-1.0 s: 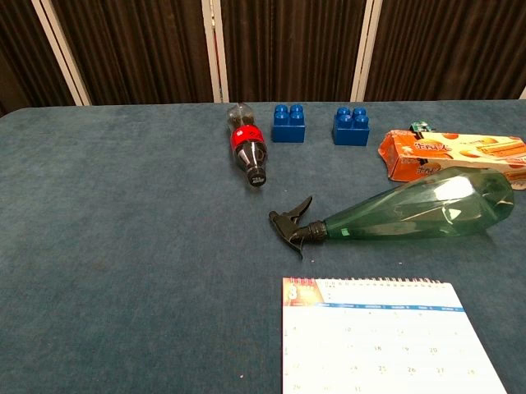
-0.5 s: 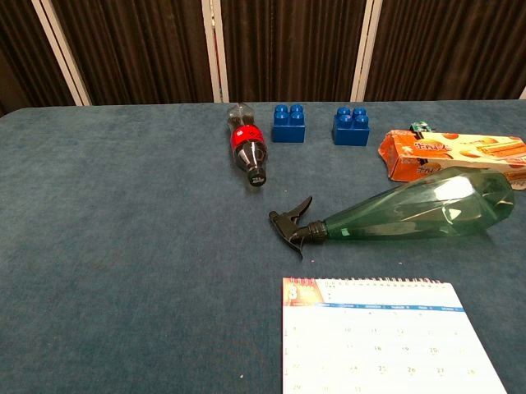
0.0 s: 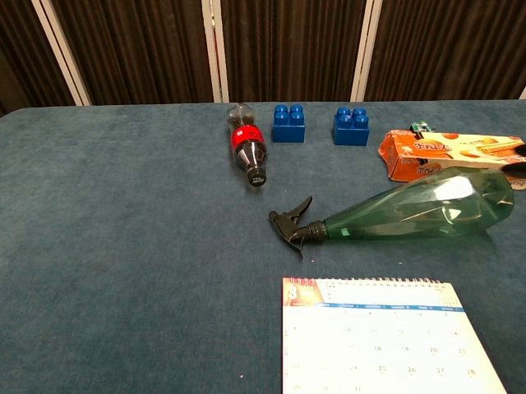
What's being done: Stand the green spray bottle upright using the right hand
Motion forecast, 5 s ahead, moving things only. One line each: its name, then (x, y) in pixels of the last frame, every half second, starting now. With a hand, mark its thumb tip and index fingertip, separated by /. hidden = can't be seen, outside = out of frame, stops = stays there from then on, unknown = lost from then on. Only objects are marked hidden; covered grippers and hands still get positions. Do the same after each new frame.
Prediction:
green spray bottle: (411, 211) (411, 211) (411, 211) (411, 211) (411, 206) (413, 198) (415, 175) (407, 116) (398, 65) (415, 90) (401, 144)
right robot hand: (524, 287)/(501, 169) (419, 272)/(362, 154) (411, 263)/(352, 184) (399, 259)/(339, 193) (390, 241)/(346, 197) (395, 231)/(354, 194) (398, 206)/(358, 166) (391, 143)/(369, 93) (388, 80)/(393, 30) (416, 83)/(423, 51) (397, 153)/(408, 109)

